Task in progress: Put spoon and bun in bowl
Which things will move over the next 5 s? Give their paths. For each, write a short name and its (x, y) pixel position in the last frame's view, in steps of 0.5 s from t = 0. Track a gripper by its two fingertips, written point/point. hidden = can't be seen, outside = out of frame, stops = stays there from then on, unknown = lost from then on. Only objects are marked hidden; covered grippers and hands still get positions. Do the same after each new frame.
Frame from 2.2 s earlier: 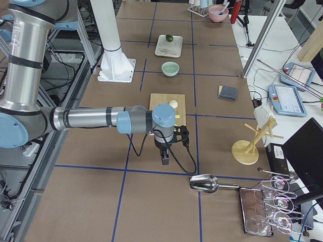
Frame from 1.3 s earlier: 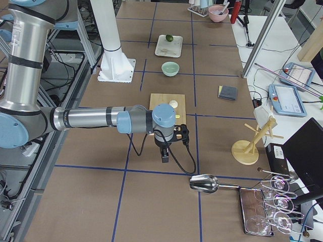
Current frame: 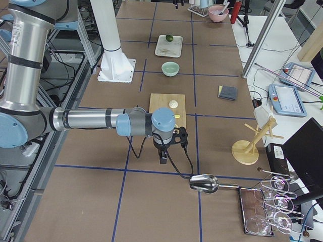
white spoon: (168, 51) (168, 51) (168, 51) (168, 51) (168, 51) (168, 51) (168, 51) (168, 51) (169, 53) (171, 57) (173, 64)
robot's left gripper: (182, 6)/(176, 9) (178, 19)/(174, 20) (173, 32)/(170, 34) (171, 40)/(168, 43) (171, 45)/(167, 49) (173, 49)/(169, 53) (173, 50)/(170, 54) (172, 52)/(171, 53) (172, 52)/(172, 53) (174, 59)/(174, 60) (175, 63)/(175, 64)

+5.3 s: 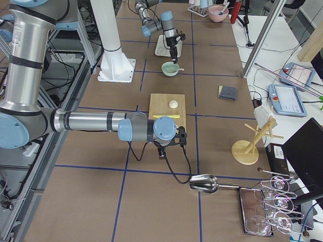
white bun: (173, 104) hidden hidden (173, 104) (173, 104) (173, 104) (173, 104) (174, 104) (173, 92) (173, 78) (172, 74)
robot's left gripper: (177, 62)/(175, 64) (178, 60)/(176, 63) (179, 52)/(177, 54) (182, 40)/(180, 43) (182, 37)/(180, 39) (182, 36)/(180, 39) (182, 36)/(180, 39) (182, 35)/(180, 38) (181, 33)/(179, 35) (182, 23)/(179, 26) (183, 16)/(180, 20)
robot's right gripper: (159, 136)/(161, 153) (160, 134)/(162, 151) (168, 116)/(169, 131) (172, 99)/(172, 112) (171, 98)/(172, 110) (172, 98)/(173, 109) (173, 100)/(173, 109) (172, 102)/(173, 109) (174, 97)/(174, 102) (172, 75)/(171, 80) (170, 63)/(169, 68)

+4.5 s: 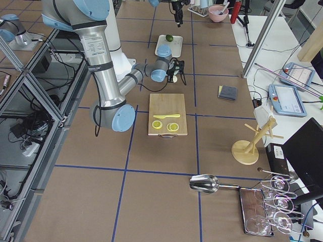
white bun: (173, 79) (172, 74) (172, 69) (170, 67) (167, 68) hidden hidden hidden (167, 68) stops
robot's left gripper: (182, 24)/(179, 27) (183, 16)/(180, 20) (183, 16)/(180, 20) (183, 16)/(180, 20) (183, 16)/(180, 20) (183, 12)/(179, 17) (184, 3)/(179, 8) outside/(178, 1) stops
robot's right gripper: (172, 76)/(172, 81) (170, 63)/(169, 68) (171, 65)/(170, 69) (171, 66)/(170, 70) (171, 62)/(169, 71) (175, 71)/(172, 82) (175, 94)/(174, 106) (166, 115)/(167, 129) (156, 130)/(157, 146) (157, 133)/(158, 149) (163, 129)/(165, 145)

